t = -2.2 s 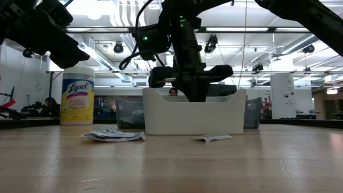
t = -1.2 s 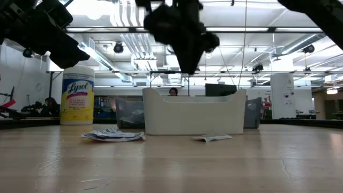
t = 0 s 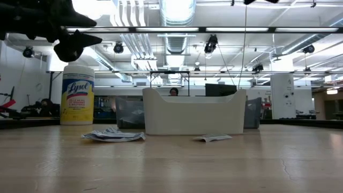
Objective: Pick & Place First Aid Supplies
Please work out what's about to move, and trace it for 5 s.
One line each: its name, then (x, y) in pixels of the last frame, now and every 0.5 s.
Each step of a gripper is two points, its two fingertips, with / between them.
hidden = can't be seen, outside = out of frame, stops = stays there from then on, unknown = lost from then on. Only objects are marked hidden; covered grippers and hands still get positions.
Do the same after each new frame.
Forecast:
robot's left gripper: (100, 40)/(96, 25) (109, 33)/(105, 17) (126, 31)/(125, 15) (135, 32)/(136, 17) (132, 38)/(134, 21) (131, 42)/(134, 26) (131, 42)/(134, 26) (127, 47)/(130, 32) (128, 48)/(132, 32) (102, 68)/(107, 52) (98, 106)/(103, 99)
robot's right gripper: (244, 1)/(244, 4) (263, 4)/(262, 7) (272, 21)/(272, 24) (277, 6)/(276, 10) outside outside/(297, 1) (298, 9)/(295, 12) (300, 15)/(297, 18) (299, 34)/(296, 36) stops

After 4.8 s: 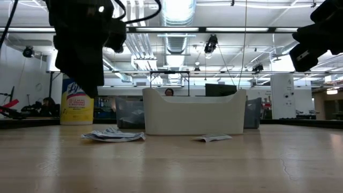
small blue-striped white packet: (109, 132) (109, 132) (109, 132) (109, 132) (109, 131) (108, 133) (107, 132) (101, 132) (95, 132) (91, 126) (92, 108)
blue-striped white gauze packet: (114, 136) (114, 136) (114, 136) (114, 136) (114, 136) (114, 136) (113, 135) (106, 136) (99, 137) (95, 137) (95, 137)
blue-striped white gauze packet: (113, 138) (113, 138) (113, 138) (113, 138) (113, 138) (113, 138) (111, 137) (104, 138) (97, 139) (93, 139) (93, 139)
robot's left gripper: (96, 95)/(101, 84) (96, 120)/(101, 116) (104, 116)/(110, 113) (111, 123)/(116, 120) (112, 123)/(118, 123) (110, 135)/(115, 138) (110, 135)/(114, 137) (115, 132)/(116, 133) (112, 134)/(112, 134) (103, 114)/(103, 114) (106, 97)/(106, 97)

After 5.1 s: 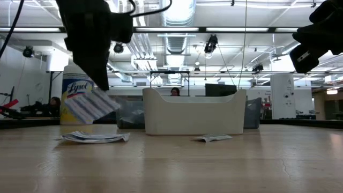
small blue-striped white packet: (92, 105) (133, 76) (174, 47) (188, 55) (191, 85) (190, 104) (189, 108) hidden hidden hidden hidden
robot's left gripper: (106, 92)/(106, 92) (140, 14)/(140, 14) (169, 27)/(169, 27) (182, 47)/(182, 47) (183, 72)/(183, 72) (183, 93)/(183, 93) (182, 96)/(182, 96) (179, 95)/(186, 91) (162, 59)/(168, 48) (97, 80)/(103, 74) (85, 98)/(90, 96)

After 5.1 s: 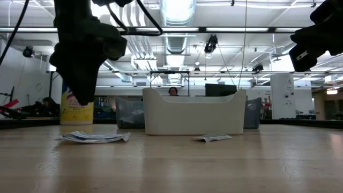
blue-striped white gauze packet: (95, 137) (95, 137) (95, 136) (93, 134) (89, 132) (97, 131) (97, 124) (102, 105) (126, 65) (183, 26) (191, 43)
blue-striped white gauze packet: (93, 139) (93, 139) (93, 139) (89, 137) (78, 136) (86, 136) (89, 138) stops
robot's left gripper: (85, 103)/(90, 102) (79, 118)/(87, 116) (77, 126)/(86, 125) (72, 140)/(80, 139) (76, 140)/(76, 140) (90, 127)/(90, 127) (87, 118)/(87, 118) (90, 102)/(90, 102) (114, 71)/(114, 71) (165, 31)/(165, 31) (172, 37)/(172, 37)

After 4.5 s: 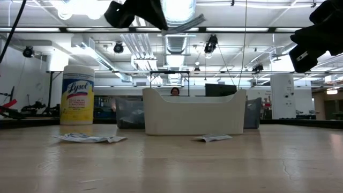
blue-striped white gauze packet: (183, 26) (191, 43) (196, 72) hidden hidden hidden hidden hidden hidden hidden hidden
robot's left gripper: (165, 31)/(165, 31) (172, 37)/(172, 37) (181, 68)/(182, 68) (176, 91)/(176, 91) (170, 105)/(170, 105) (171, 107)/(173, 106) (175, 89)/(185, 84) (146, 64)/(157, 58) (102, 76)/(113, 73) (70, 99)/(80, 100) (62, 122)/(72, 122)

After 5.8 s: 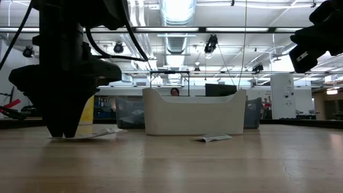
blue-striped white gauze packet: (87, 135) (81, 136) (75, 136) (76, 121) (108, 81) (169, 32) (186, 22) (185, 31) (193, 53) (198, 76) (202, 94)
robot's left gripper: (60, 141)/(71, 142) (60, 141)/(61, 142) (62, 139)/(62, 139) (72, 116)/(72, 116) (95, 88)/(95, 88) (161, 32)/(161, 32) (172, 24)/(172, 24) (171, 32)/(171, 32) (179, 51)/(179, 51) (181, 71)/(181, 71) (183, 88)/(183, 88)

